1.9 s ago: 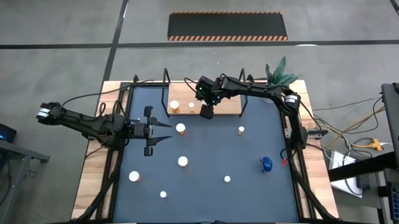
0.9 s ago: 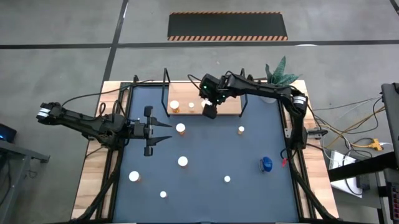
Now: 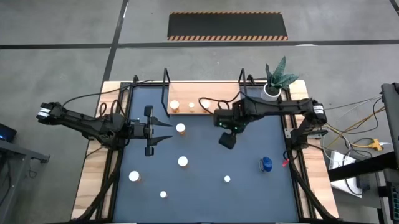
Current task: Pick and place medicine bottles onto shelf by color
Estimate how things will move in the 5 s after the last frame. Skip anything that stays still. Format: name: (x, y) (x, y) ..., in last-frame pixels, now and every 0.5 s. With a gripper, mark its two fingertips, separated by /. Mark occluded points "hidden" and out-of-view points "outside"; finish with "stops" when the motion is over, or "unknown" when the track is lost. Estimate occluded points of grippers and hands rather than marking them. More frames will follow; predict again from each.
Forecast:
blue medicine bottle: (266, 165) (266, 165) (266, 165) (266, 165) (266, 165) (266, 165) (266, 165) hidden hidden (212, 137) (217, 116)
robot's right gripper: (228, 139)/(234, 128) (245, 150)/(254, 142) (258, 160)/(269, 155) (261, 166)/(272, 161) (260, 166)/(272, 161) (261, 167)/(273, 162) (263, 168)/(270, 165) (259, 172)/(264, 167) (239, 169)/(242, 162) (223, 147)/(222, 139) (223, 117)/(222, 110)

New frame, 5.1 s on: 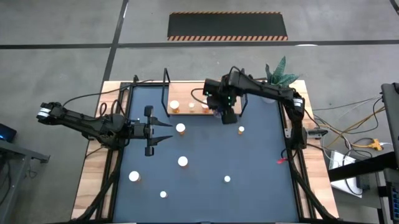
blue medicine bottle: (218, 111) (228, 103) (230, 105) (231, 106) (231, 106) hidden (231, 106) stops
robot's left gripper: (172, 127)/(173, 135) (172, 127)/(172, 135) (172, 127)/(173, 135) (172, 127)/(173, 135) (172, 127)/(173, 135) (172, 126)/(172, 135) (174, 126)/(174, 135) (186, 131)/(186, 139) (199, 136)/(199, 144) (195, 136)/(198, 142) (182, 132)/(188, 135)
robot's right gripper: (224, 113)/(223, 106) (231, 105)/(231, 99) (232, 108)/(232, 102) (233, 108)/(232, 100) (233, 108)/(232, 99) (227, 112)/(228, 103) (223, 140)/(223, 131) (225, 148)/(224, 139) (233, 151)/(231, 142) (235, 151)/(233, 142) (237, 150)/(236, 141)

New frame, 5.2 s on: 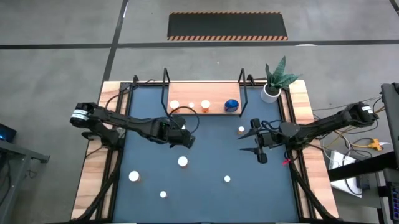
orange bottle with white cap: (181, 129) hidden hidden hidden hidden (201, 112) (191, 86) (194, 87) (200, 88) (199, 90) (198, 90)
robot's left gripper: (181, 129)/(187, 133) (178, 125)/(188, 130) (175, 125)/(185, 129) (176, 126)/(184, 129) (187, 133)/(194, 137) (204, 98)/(209, 105) (187, 84)/(193, 89) (192, 82)/(198, 87) (197, 86)/(202, 91) stops

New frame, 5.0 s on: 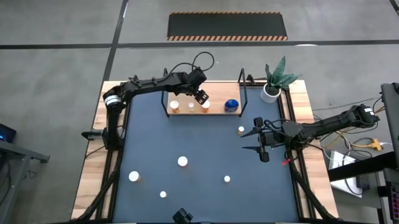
robot's left gripper: (195, 87)/(201, 93) (197, 85)/(201, 91) (199, 88)/(199, 89) (199, 90)/(199, 91) (203, 91)/(203, 91) (195, 90)/(196, 90) (196, 89)/(196, 90) (194, 86)/(195, 87) (194, 89)/(195, 90) (197, 89)/(198, 90) (199, 90)/(199, 90)

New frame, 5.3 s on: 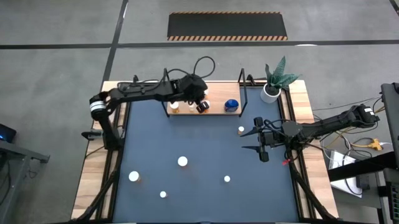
robot's left gripper: (205, 93)/(206, 94) (207, 101)/(208, 102) (204, 102)/(204, 102) (203, 102)/(203, 103) (206, 101)/(206, 101) (210, 129)/(210, 130) (190, 158)/(191, 161) (181, 155)/(185, 166) (182, 153)/(185, 166) (180, 154)/(183, 165) (181, 156)/(182, 164)

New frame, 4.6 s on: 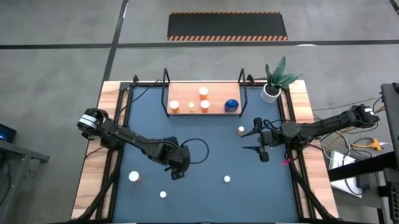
orange bottle with white cap: hidden hidden (199, 160) (197, 138) (189, 100) (185, 87) (185, 92) (184, 94) (183, 95) hidden hidden
robot's left gripper: (180, 154)/(183, 165) (181, 156)/(182, 164) (192, 158)/(194, 166) (196, 134)/(197, 142) (184, 90)/(188, 97) (179, 85)/(184, 90) (181, 91)/(186, 96) (180, 91)/(186, 96) (183, 90)/(189, 96) (188, 96)/(189, 98) (187, 98)/(187, 98)

